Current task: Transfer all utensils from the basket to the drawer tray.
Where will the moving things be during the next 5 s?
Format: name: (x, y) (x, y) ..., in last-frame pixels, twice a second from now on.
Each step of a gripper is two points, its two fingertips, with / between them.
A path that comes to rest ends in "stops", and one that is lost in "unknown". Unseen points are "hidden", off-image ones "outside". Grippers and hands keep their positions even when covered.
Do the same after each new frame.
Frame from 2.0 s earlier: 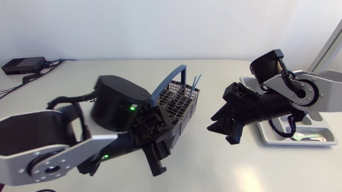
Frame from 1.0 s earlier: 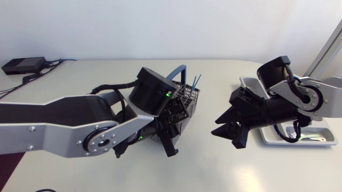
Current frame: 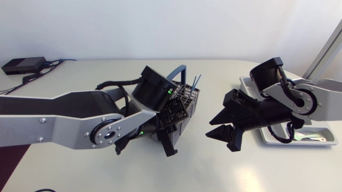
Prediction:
small metal spoon: hidden (173, 112) (183, 103) (194, 101) (197, 100) (196, 99) (197, 102) (221, 109) (273, 117) (304, 130) (309, 134)
robot's left gripper: (176, 118)/(176, 120) (174, 106)/(174, 107) (178, 81)/(178, 81) (188, 87)/(188, 87) (191, 88)/(191, 88) (191, 86)/(191, 86) (187, 80)/(196, 83) (153, 32)/(176, 33) (150, 73)/(170, 85) (152, 88)/(170, 105) (153, 97)/(169, 117)
robot's right gripper: (206, 137)/(210, 125) (204, 138)/(208, 126) (207, 121)/(213, 109) (197, 108)/(207, 94) (191, 106)/(197, 97) (192, 100)/(192, 98) (190, 102)/(190, 102) (214, 106)/(215, 106) (267, 118)/(267, 118) (297, 132)/(297, 132) (304, 138)/(304, 133)

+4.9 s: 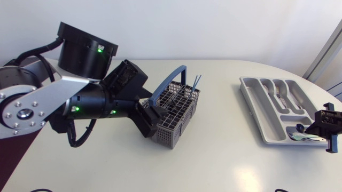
gray cutlery basket with blue handle: (168, 109) (168, 109) (166, 108) (161, 103) (156, 99) stops
small metal spoon: (310, 133) (304, 137) stops
blue chopstick: (191, 93) (191, 93) (190, 94) (184, 95) (180, 96) (180, 96) (180, 94) (189, 83) (228, 65) (267, 92) (283, 111)
blue chopstick: (190, 94) (190, 94) (189, 95) (184, 95) (180, 95) stops
robot's left gripper: (152, 95)/(169, 114) (154, 101)/(170, 122) (156, 107)/(170, 127) (137, 102)/(152, 118) (120, 101)/(136, 115) (123, 92)/(142, 111) (123, 92)/(142, 111) (124, 92)/(143, 111) (130, 94)/(148, 114) stops
robot's right gripper: (304, 134)/(304, 134) (307, 131)/(308, 119) (259, 117)/(262, 104) (212, 101)/(218, 90) (191, 88)/(198, 80) (187, 86)/(192, 81) (186, 85)/(187, 84) (195, 71)/(195, 71) (241, 54)/(241, 54) (298, 84)/(298, 84) (283, 105)/(283, 105)

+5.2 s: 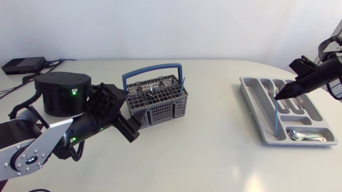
blue chopstick: (276, 113) (262, 113) (260, 113) (260, 113) (260, 113) (260, 113) (260, 113) (260, 113) (260, 113) (261, 116) (262, 116)
blue chopstick: (180, 95) (180, 95) (180, 95) (180, 95) (179, 95) (179, 95) (183, 82) (216, 63) (263, 84) (274, 109) (266, 118)
robot's left gripper: (129, 91)/(147, 111) (126, 91)/(145, 110) (122, 92)/(141, 111) (121, 95)/(139, 113) (120, 93)/(139, 111) (120, 93)/(139, 110) (120, 93)/(139, 111) (125, 100)/(142, 118) (125, 95)/(142, 112) (125, 96)/(142, 112) (116, 90)/(134, 105)
robot's right gripper: (275, 100)/(275, 100) (258, 92)/(262, 91) (208, 87)/(213, 83) (183, 97)/(189, 90) (179, 89)/(185, 82) (178, 88)/(180, 86) (182, 76)/(182, 76) (211, 48)/(211, 48) (272, 77)/(272, 77) (270, 103)/(270, 103) (263, 101)/(268, 99)

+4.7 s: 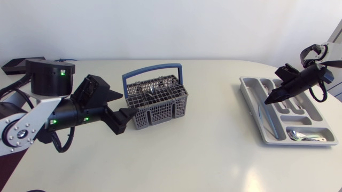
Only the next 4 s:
robot's left gripper: (123, 95)/(140, 111) (117, 87)/(135, 101) (123, 82)/(139, 100) (145, 81)/(150, 106) (153, 82)/(150, 100) (154, 86)/(152, 93) (153, 87)/(151, 94) (152, 90)/(149, 97) (154, 93)/(152, 99)
robot's right gripper: (265, 105)/(267, 104) (257, 93)/(263, 90) (219, 93)/(226, 86) (206, 109)/(212, 101) (206, 110)/(212, 102) (212, 109)/(218, 101) stops

